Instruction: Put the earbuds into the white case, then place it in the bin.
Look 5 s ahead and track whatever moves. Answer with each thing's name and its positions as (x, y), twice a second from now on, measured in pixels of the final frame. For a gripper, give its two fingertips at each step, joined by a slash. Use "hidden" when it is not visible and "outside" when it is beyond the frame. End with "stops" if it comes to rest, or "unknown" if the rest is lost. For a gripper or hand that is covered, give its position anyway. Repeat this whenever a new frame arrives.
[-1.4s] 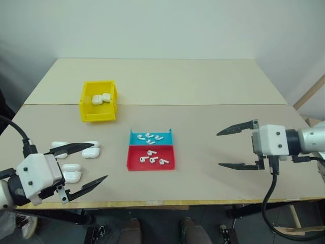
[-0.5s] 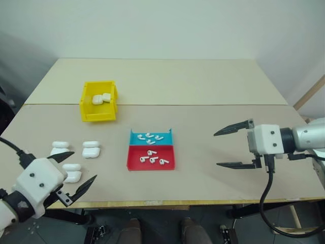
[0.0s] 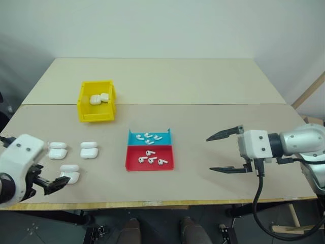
white earbud case: (70, 174) (71, 173) (73, 172) (74, 171) (74, 171) (74, 171) (74, 170) (75, 166) (106, 121) (105, 115) (115, 141)
left gripper: (45, 154)/(70, 178) (51, 161)/(75, 176) (58, 168)/(80, 174) (62, 171)/(84, 171) (64, 172)/(86, 172) (65, 173)/(87, 173) (65, 173)/(86, 173) (66, 170)/(86, 169) (97, 121)/(118, 128) (101, 111)/(122, 126) (111, 134)/(127, 154)
right gripper: (206, 140)/(209, 169) (206, 143)/(208, 171) (206, 145)/(208, 173) (206, 147)/(207, 175) (207, 147)/(208, 176) (208, 148)/(208, 176) (208, 148)/(208, 176) (208, 148)/(209, 175) (216, 131)/(214, 158) (203, 135)/(205, 163) (177, 144)/(181, 169)

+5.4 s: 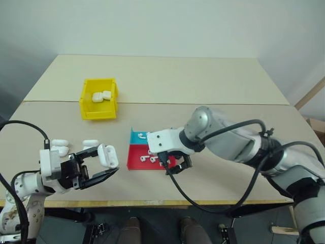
white earbud case: (108, 156) (105, 162) (104, 163) (104, 164) (104, 166) (103, 167) (103, 167) (103, 168) (108, 163) (124, 151) (135, 146)
white earbud: (164, 161) (162, 161) (162, 161) (162, 161) (162, 161) (162, 161) (162, 161) (162, 161) (162, 144) (165, 111) (173, 99)
left gripper: (104, 148)/(119, 168) (101, 154)/(116, 173) (100, 155)/(114, 175) (100, 156)/(114, 176) (100, 157)/(114, 177) (99, 158)/(113, 178) (99, 159)/(113, 179) (99, 159)/(112, 179) (104, 155)/(119, 175) (120, 143)/(137, 165) (131, 137)/(148, 161)
right gripper: (161, 154)/(166, 173) (158, 154)/(161, 169) (159, 155)/(161, 167) (160, 155)/(161, 165) (161, 156)/(162, 165) (162, 157)/(162, 164) (162, 158)/(162, 164) (162, 158)/(162, 163) (162, 141)/(162, 146) (165, 108)/(162, 115) (171, 94)/(168, 104)

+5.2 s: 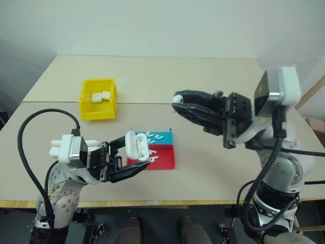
white earbud case: (137, 146) (145, 150) (147, 150) (148, 150) (148, 150) (149, 150) (151, 151) (151, 152) (149, 154) (139, 168) (128, 182)
white earbud: (177, 101) (165, 121) (154, 135) (152, 138) (153, 139) (153, 141) (154, 142) (156, 144) (154, 145) (143, 160) (132, 175)
left gripper: (133, 138)/(150, 162) (141, 141)/(158, 167) (143, 141)/(160, 168) (144, 141)/(161, 168) (144, 142)/(161, 168) (145, 142)/(162, 168) (146, 142)/(163, 168) (147, 142)/(164, 169) (145, 144)/(162, 171) (135, 158)/(150, 184) (126, 171)/(138, 197)
right gripper: (174, 94)/(172, 105) (162, 115)/(160, 127) (151, 128)/(151, 141) (149, 131)/(149, 144) (149, 133)/(149, 146) (149, 134)/(149, 147) (150, 133)/(150, 148) (152, 127)/(152, 149) (154, 124)/(153, 145) (157, 127)/(157, 141) (159, 129)/(160, 137)

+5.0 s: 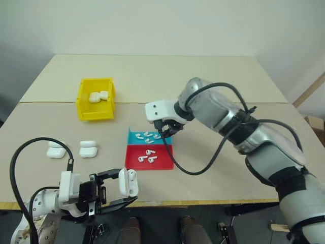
white earbud case: (128, 182) (130, 181) (130, 179) (131, 179) (131, 179) (131, 179) (131, 179) (132, 177) (132, 169) (135, 158) (151, 143)
white earbud: (132, 175) (133, 173) (133, 172) (133, 172) (134, 172) (134, 172) (134, 172) (135, 170) (135, 161) (137, 150) (154, 136)
white earbud: (157, 137) (157, 137) (157, 137) (157, 137) (157, 137) (157, 137) (157, 137) hidden hidden (159, 83) (185, 88)
left gripper: (126, 171)/(138, 197) (127, 170)/(139, 196) (127, 169)/(140, 194) (128, 168)/(140, 194) (128, 168)/(141, 193) (128, 168)/(141, 193) (129, 168)/(141, 193) (129, 167)/(142, 191) (129, 159)/(143, 183) (131, 149)/(146, 172) (146, 135)/(163, 160)
right gripper: (159, 129)/(160, 137) (157, 130)/(158, 137) (156, 132)/(158, 139) (156, 133)/(157, 140) (155, 133)/(156, 140) (155, 134)/(156, 139) (155, 134)/(156, 139) (155, 131)/(155, 135) (155, 112)/(154, 116) (160, 81)/(157, 87) (185, 85)/(181, 94)

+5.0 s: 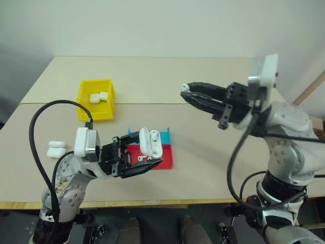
white earbud case: (151, 143) (150, 144) (153, 144) (157, 142) stops
white earbud: (154, 136) (154, 136) (157, 136) (161, 135) stops
white earbud: (185, 88) (193, 106) (170, 123) (164, 131) (161, 138) (160, 141) (160, 142) (160, 143) (161, 145) (162, 146) (163, 147)
left gripper: (146, 135)/(163, 160) (146, 136)/(162, 162) (148, 135)/(165, 161) (153, 133)/(169, 160) (154, 131)/(169, 157) stops
right gripper: (185, 85)/(181, 94) (191, 101)/(187, 114) (168, 117)/(166, 130) (163, 126)/(161, 138) (160, 131)/(158, 144) (159, 135)/(157, 147) (159, 136)/(158, 148) (159, 137)/(158, 149) (159, 138)/(158, 153) (162, 127)/(161, 142) (172, 104)/(171, 109)

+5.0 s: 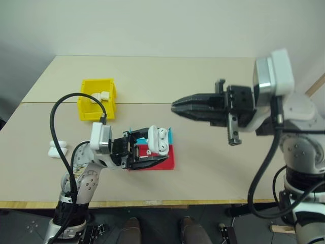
white earbud case: (158, 140) (161, 141) (162, 141) (163, 140) (163, 138) (161, 128) (143, 81) (109, 95) (114, 97) (113, 103) (114, 104)
left gripper: (154, 131)/(169, 157) (157, 131)/(171, 156) (158, 130)/(172, 155) (160, 130)/(172, 154) (162, 127)/(171, 151) (158, 118)/(168, 140) (136, 77)/(152, 87) (99, 93)/(116, 95) (104, 95)/(121, 96) (94, 83)/(122, 82) (111, 102)/(130, 119)
right gripper: (172, 104)/(171, 109) (154, 122)/(154, 126) (146, 131)/(146, 134) (153, 133)/(154, 135) (170, 126)/(171, 128) (176, 111)/(176, 114) (187, 111)/(186, 113) (199, 112)/(199, 114) (199, 115)/(199, 117) (199, 115)/(199, 117) (212, 140)/(212, 142)

